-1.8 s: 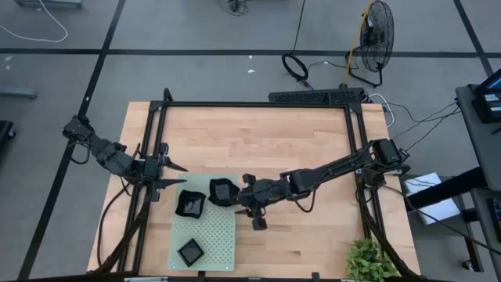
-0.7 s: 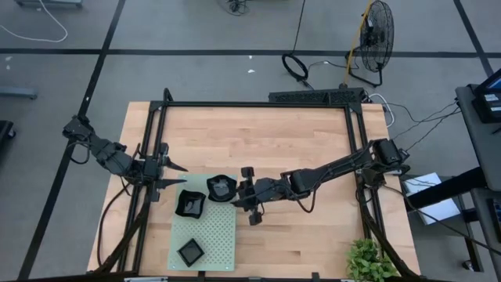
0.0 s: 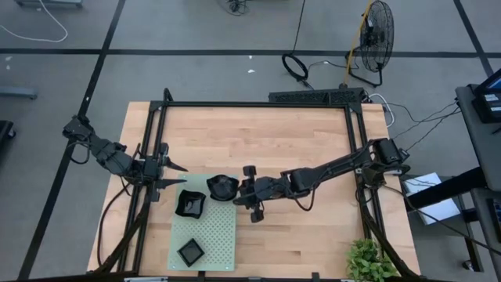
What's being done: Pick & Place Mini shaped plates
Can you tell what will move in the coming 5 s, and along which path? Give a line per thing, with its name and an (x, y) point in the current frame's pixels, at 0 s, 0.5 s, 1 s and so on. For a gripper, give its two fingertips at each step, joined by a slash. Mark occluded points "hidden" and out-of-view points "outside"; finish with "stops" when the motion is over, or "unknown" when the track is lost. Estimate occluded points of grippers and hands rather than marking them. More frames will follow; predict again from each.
black rounded mini plate: (222, 188) (225, 188) (223, 195) (224, 199) (225, 202) (226, 202) (226, 202) (226, 202) (222, 203) stops
robot's right gripper: (233, 200)/(232, 193) (231, 199)/(231, 198) (231, 205)/(231, 205) (234, 211)/(234, 211) (237, 208)/(237, 208) (239, 211)/(237, 208) (235, 206)/(233, 201) (245, 190)/(246, 186) (238, 200)/(238, 196) (254, 201)/(254, 197) (292, 182)/(292, 182)

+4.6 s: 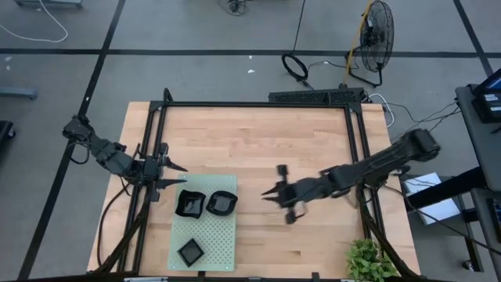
robot's left gripper: (189, 172)/(187, 181) (189, 172)/(187, 181) (175, 188)/(169, 197) (179, 195)/(173, 202) (182, 201)/(176, 208) stops
robot's right gripper: (261, 198)/(261, 195) (295, 181)/(295, 181) (302, 178)/(302, 178) (305, 182)/(305, 182) stops

